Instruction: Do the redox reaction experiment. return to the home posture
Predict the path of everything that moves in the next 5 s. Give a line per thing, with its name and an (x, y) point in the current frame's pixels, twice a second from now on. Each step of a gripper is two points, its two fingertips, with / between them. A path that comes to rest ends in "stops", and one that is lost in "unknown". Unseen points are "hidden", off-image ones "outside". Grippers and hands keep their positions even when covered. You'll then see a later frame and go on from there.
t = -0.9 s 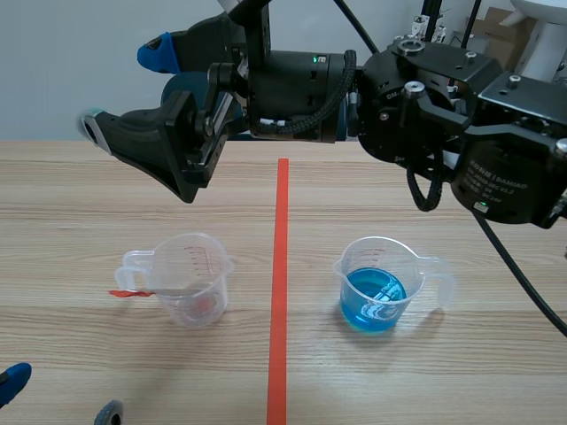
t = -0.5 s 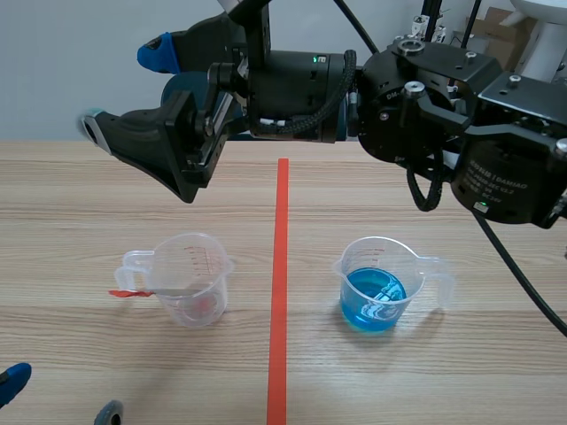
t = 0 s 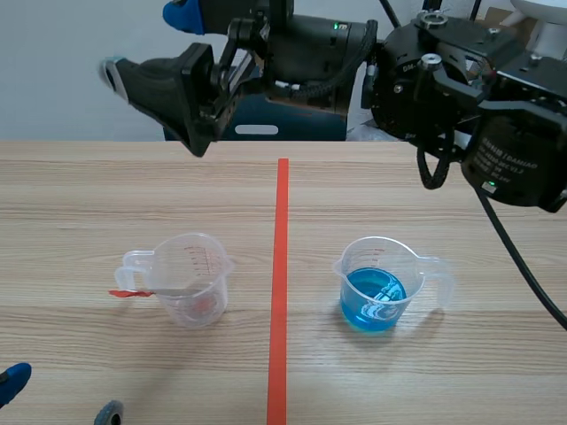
robot's left gripper: (31, 377)/(106, 409) outside outside outside (8, 184)/(81, 261) (8, 293)/(68, 384) outside/(56, 375) outside/(56, 375) outside/(56, 374) outside/(52, 367) outside/(52, 366)
robot's right gripper: (119, 55)/(180, 9) (219, 14)/outside (321, 115)/(380, 65) (433, 178)/(509, 121) (480, 170)/outside (505, 199)/outside (501, 199)/outside (466, 255)/(541, 191) (493, 269)/outside (498, 266)/outside (498, 266)/outside

